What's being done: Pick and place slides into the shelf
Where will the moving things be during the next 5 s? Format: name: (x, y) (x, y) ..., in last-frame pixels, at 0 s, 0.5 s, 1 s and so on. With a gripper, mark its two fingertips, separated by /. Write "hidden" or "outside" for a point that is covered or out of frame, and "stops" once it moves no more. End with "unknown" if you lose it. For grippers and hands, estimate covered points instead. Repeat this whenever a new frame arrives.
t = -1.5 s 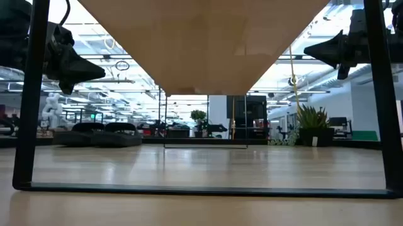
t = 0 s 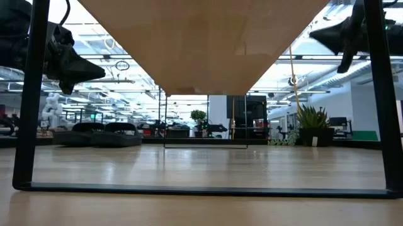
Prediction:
robot's left gripper: (103, 75)/(103, 73) (101, 25)/(100, 21) outside (76, 25)/(78, 24) (74, 80)/(76, 80) (82, 95)/(86, 97) (81, 106)/(85, 113) (82, 118)/(84, 126) (86, 121)/(86, 128) (85, 122)/(84, 129) (75, 130)/(71, 138)
robot's right gripper: (300, 37)/(300, 37) (317, 8)/(317, 8) outside outside outside outside outside outside outside outside outside

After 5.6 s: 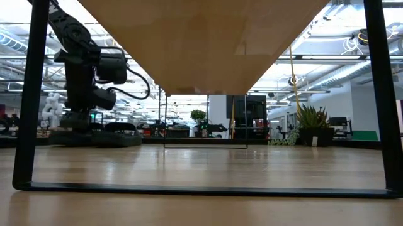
black slide sandal: (76, 134) (86, 135) (87, 135) (87, 135) (86, 135) stops
robot's left gripper: (84, 125)/(82, 133) (91, 127)/(89, 135) (91, 130)/(89, 138) (92, 135)/(92, 135) (91, 134)/(91, 134) (92, 129)/(92, 129) (92, 126)/(92, 127) (81, 126)/(80, 132) (93, 122)/(93, 130) (90, 121)/(90, 129) (103, 111)/(103, 120)

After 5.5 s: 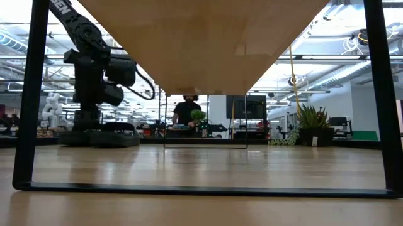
black slide sandal: (82, 135) (82, 135) (82, 135) (82, 135) (86, 132) (96, 106) (107, 73) (125, 49) hidden hidden hidden
robot's left gripper: (89, 115)/(88, 124) (87, 117)/(87, 125) (89, 118)/(90, 126) (83, 126)/(84, 134) (90, 127)/(90, 127) (85, 113)/(85, 113) (101, 76)/(101, 76) (114, 44)/(114, 44) (137, 39)/(137, 39) (137, 35)/(137, 35) (151, 36)/(151, 36)
robot's right gripper: outside outside outside outside outside outside outside outside (204, 18)/(204, 18) (207, 21)/(208, 24) outside/(197, 7)

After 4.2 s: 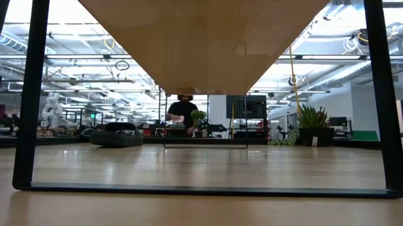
robot's left gripper: (139, 33)/(139, 33) (138, 36)/(138, 36) (151, 37)/(151, 37) (152, 46)/(152, 46) (156, 44)/(156, 44) (158, 42)/(158, 42) (160, 47)/(160, 47) stops
robot's right gripper: (209, 25)/(209, 25) (204, 8)/(205, 16) (188, 7)/(191, 18) (185, 9)/(189, 20) (191, 19)/(195, 29) (191, 17)/(195, 27) (184, 25)/(189, 38) (188, 32)/(194, 45) (187, 31)/(193, 45) (186, 33)/(193, 47) (187, 34)/(193, 48)

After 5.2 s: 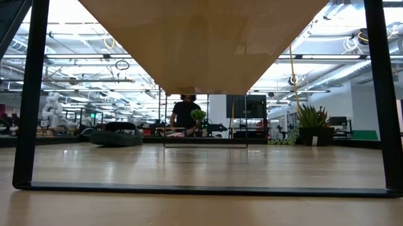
robot's left gripper: (163, 45)/(163, 45) (163, 44)/(163, 44) (168, 41)/(168, 41) (169, 41)/(169, 41) (173, 40)/(173, 40) (170, 33)/(172, 34) (165, 12)/(167, 12) (169, 18)/(171, 18) (173, 21)/(176, 21) (171, 20)/(182, 21) (168, 15)/(179, 16)
robot's right gripper: (186, 32)/(192, 46) (186, 30)/(192, 44) (186, 30)/(192, 44) (188, 35)/(191, 41) (189, 37)/(191, 40) (190, 38)/(192, 42) (190, 30)/(191, 33) (190, 26)/(191, 30) (190, 27)/(192, 30) (192, 29)/(193, 32) (195, 30)/(197, 33)

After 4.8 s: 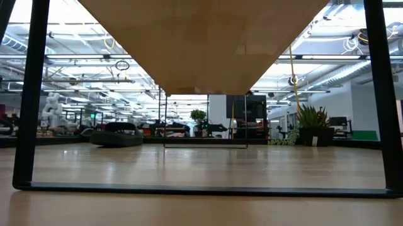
robot's left gripper: (172, 18)/(183, 19) (157, 14)/(168, 15) (126, 12)/(137, 15) outside/(121, 2) stops
robot's right gripper: (193, 28)/(195, 31) (197, 32)/(198, 35) (202, 34)/(203, 37) (215, 17)/(216, 21) outside outside outside outside outside outside outside

